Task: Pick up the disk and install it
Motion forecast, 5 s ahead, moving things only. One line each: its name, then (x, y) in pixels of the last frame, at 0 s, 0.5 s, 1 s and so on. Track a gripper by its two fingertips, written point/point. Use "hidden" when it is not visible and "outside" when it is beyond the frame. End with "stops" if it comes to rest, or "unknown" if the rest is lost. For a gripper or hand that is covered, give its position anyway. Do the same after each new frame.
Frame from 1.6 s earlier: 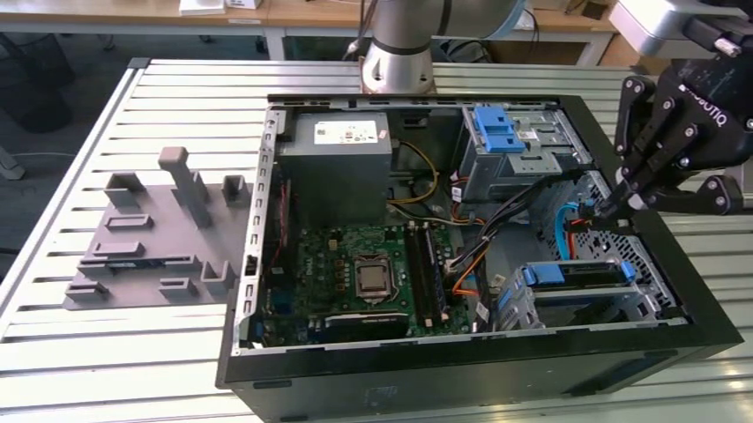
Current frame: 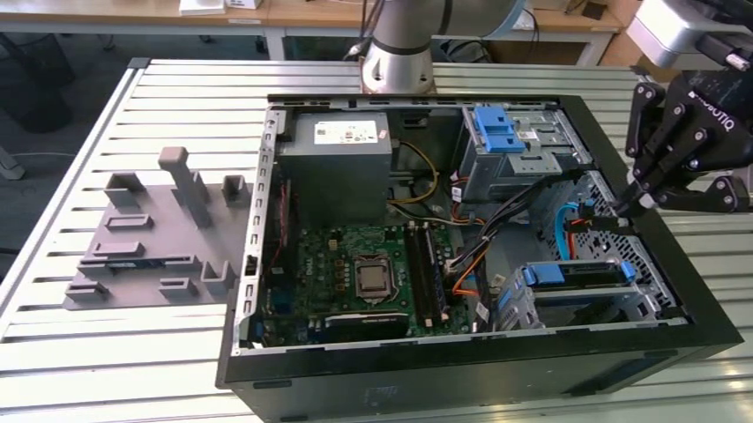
gripper: (628, 209)/(628, 210) (630, 208)/(630, 209) (628, 208)/(628, 209) (629, 213)/(629, 214) (623, 211)/(623, 212) (616, 207)/(620, 213) (609, 205)/(619, 221) (606, 207)/(616, 225) (603, 209)/(613, 226) stops

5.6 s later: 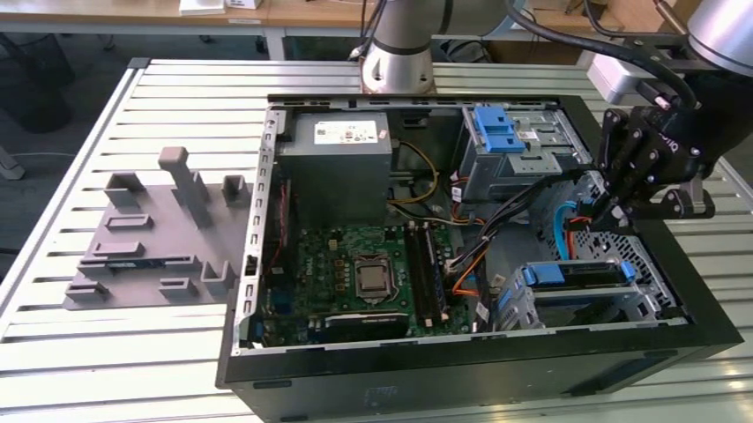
black SATA power connector: (604, 223) (604, 228) (605, 235) (604, 243) (602, 245) (600, 243) (600, 247) (600, 252) stops
gripper: (602, 216)/(604, 221) (603, 219)/(606, 223) (604, 226)/(607, 231) (604, 236)/(607, 241) (604, 239)/(607, 244) (600, 235)/(603, 240) (600, 240)/(603, 244) (601, 245)/(604, 250) (601, 249)/(603, 253) stops

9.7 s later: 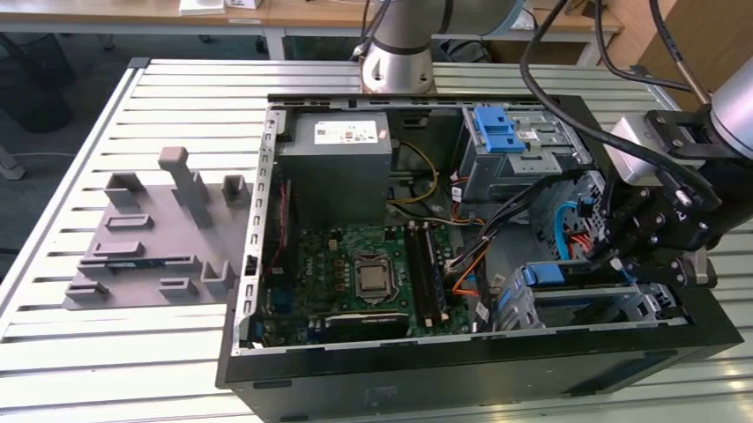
gripper: (600, 258)/(603, 264) (602, 252)/(607, 264) (604, 249)/(610, 261) (607, 255)/(607, 255) (607, 255)/(607, 255) (607, 254)/(608, 255) (608, 254)/(608, 255) (607, 254)/(607, 255) (604, 254)/(604, 255) (605, 250)/(605, 250) (603, 246)/(603, 246)

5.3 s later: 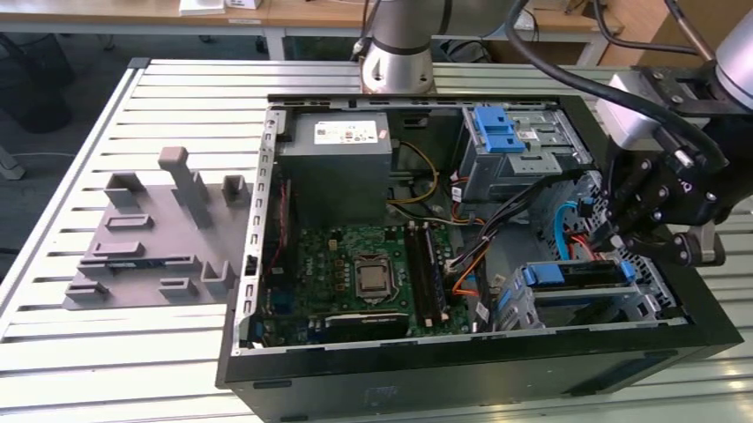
gripper: (602, 243)/(602, 244) (599, 238)/(599, 238) (596, 229)/(597, 230) (596, 221)/(596, 221) (596, 214)/(596, 214) (593, 206)/(594, 207) (591, 200)/(591, 201) (589, 197)/(589, 197) (588, 197)/(588, 198) (586, 196)/(589, 203) (583, 195)/(589, 207)

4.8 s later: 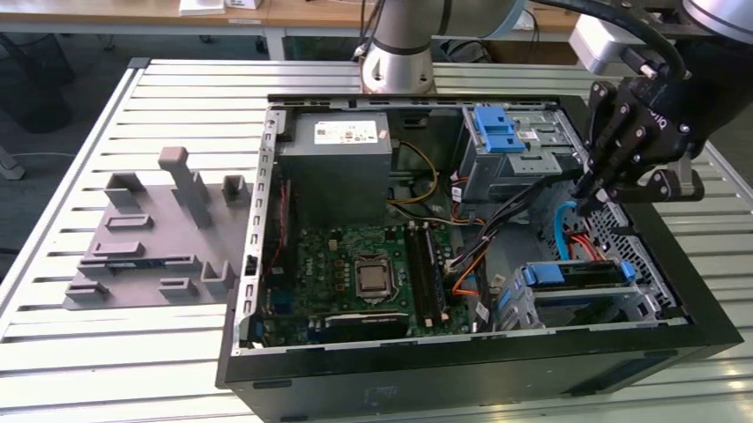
SATA data connector with blue cable: (584, 208) (583, 207) (583, 207) (583, 207) (583, 207) (583, 208) (582, 213) (580, 219) (581, 224) (582, 228) (583, 233)
gripper: (585, 197)/(588, 204) (582, 195)/(588, 207) (584, 192)/(590, 205) (584, 192)/(591, 204) (582, 192)/(588, 204) (579, 196)/(585, 208) (579, 203)/(585, 214) (581, 212)/(584, 217) (581, 215)/(582, 215) (584, 221)/(585, 222) (584, 225)/(588, 231)

